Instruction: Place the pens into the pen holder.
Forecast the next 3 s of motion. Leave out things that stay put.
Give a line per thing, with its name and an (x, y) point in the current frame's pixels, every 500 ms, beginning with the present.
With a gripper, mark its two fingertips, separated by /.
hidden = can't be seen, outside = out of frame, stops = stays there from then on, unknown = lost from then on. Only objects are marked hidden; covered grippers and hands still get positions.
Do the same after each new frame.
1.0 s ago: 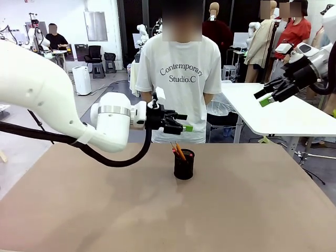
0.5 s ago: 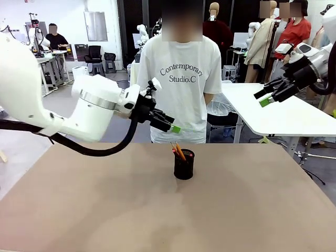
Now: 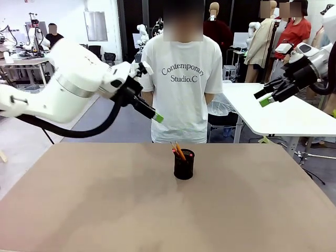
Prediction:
robot's left gripper: (161, 119)/(153, 111) (135, 108)/(129, 99) (113, 104)/(112, 94) (104, 103)/(104, 91) stops

